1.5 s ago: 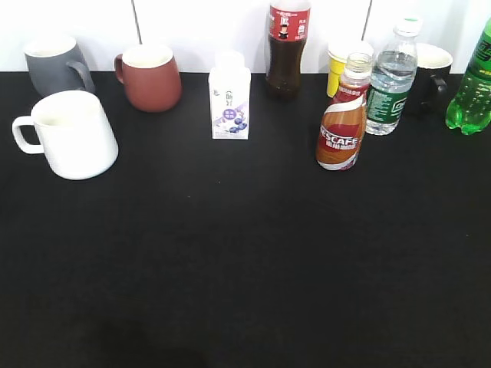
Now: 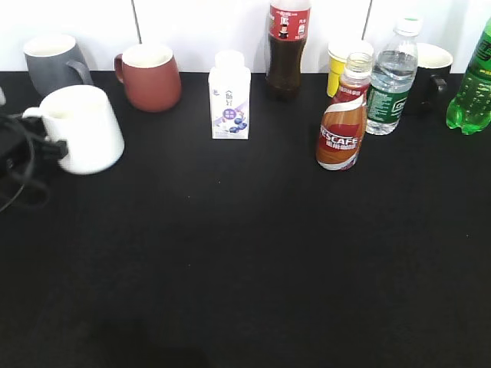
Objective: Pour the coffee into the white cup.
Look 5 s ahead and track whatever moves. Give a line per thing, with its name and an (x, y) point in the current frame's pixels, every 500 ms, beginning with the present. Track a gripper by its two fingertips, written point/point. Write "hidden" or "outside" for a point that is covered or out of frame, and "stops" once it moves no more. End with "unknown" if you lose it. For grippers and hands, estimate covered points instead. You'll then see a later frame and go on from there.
white mug: (77, 129) (126, 148) (157, 158) (157, 160) (157, 160) (157, 161) (193, 157) (244, 139) (291, 125) (306, 135) (307, 139)
Nescafe coffee bottle: (343, 115) (343, 115) (343, 115) (343, 115) (343, 115) (343, 115) (356, 69) (373, 31) (386, 26) (390, 33) (391, 38)
robot's left gripper: (44, 117)/(47, 117) (123, 117)/(126, 118) (138, 115)/(142, 117) (138, 115)/(142, 117) (138, 115)/(142, 117) (138, 115)/(142, 117) (141, 116)/(145, 119) (242, 75)/(247, 77) (273, 73)/(277, 76) (287, 86)/(292, 90) (290, 88)/(295, 92)
robot's right gripper: outside outside outside (402, 172)/(440, 156) (373, 164)/(408, 148) (324, 148)/(352, 131) (316, 135)/(339, 122) (347, 51)/(373, 12) (360, 58)/(374, 6) (370, 49)/outside (380, 53)/(383, 3)

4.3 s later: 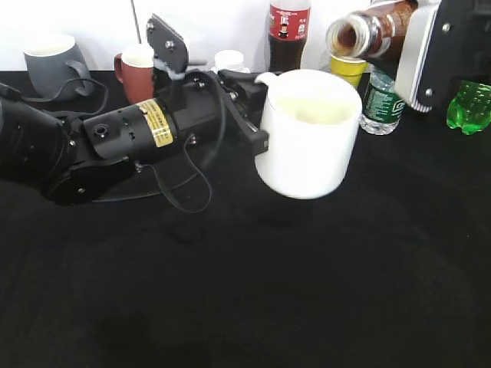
white mug: (305, 133) (306, 137) (307, 142) (307, 144) (306, 143) (295, 119) (152, 110) (148, 119) (145, 129) stops
Nescafe coffee bottle: (390, 31) (390, 36) (391, 41) (391, 43) (391, 40) (388, 9) (390, 4) (390, 3) (391, 3) (379, 61) (377, 96)
robot's left gripper: (283, 82)/(288, 85) (290, 88)/(295, 91) (290, 89)/(295, 92) (290, 89)/(295, 93) (289, 90)/(295, 94) (274, 66)/(280, 68) (123, 71)/(128, 72) (115, 101)/(119, 101) (75, 132)/(98, 134) (17, 67)/(47, 79) (18, 70)/(48, 82)
robot's right gripper: (368, 49)/outside (375, 50)/outside (382, 54)/(384, 6) (383, 54)/(383, 5) (383, 54)/(383, 5) (355, 28)/outside (351, 14)/outside (350, 12)/outside (356, 0)/outside (357, 68)/(389, 57) (345, 122)/(374, 115)

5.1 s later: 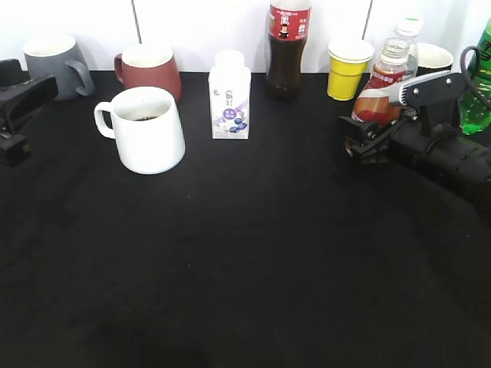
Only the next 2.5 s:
Nescafe coffee bottle: (377, 102) (368, 107) stops
robot's left gripper: (18, 70)/(48, 82) (18, 70)/(48, 82) (16, 97)/(45, 107) outside outside outside
robot's right gripper: (345, 123)/(375, 113) (335, 129)/(367, 118) (361, 146)/(401, 133) outside outside outside

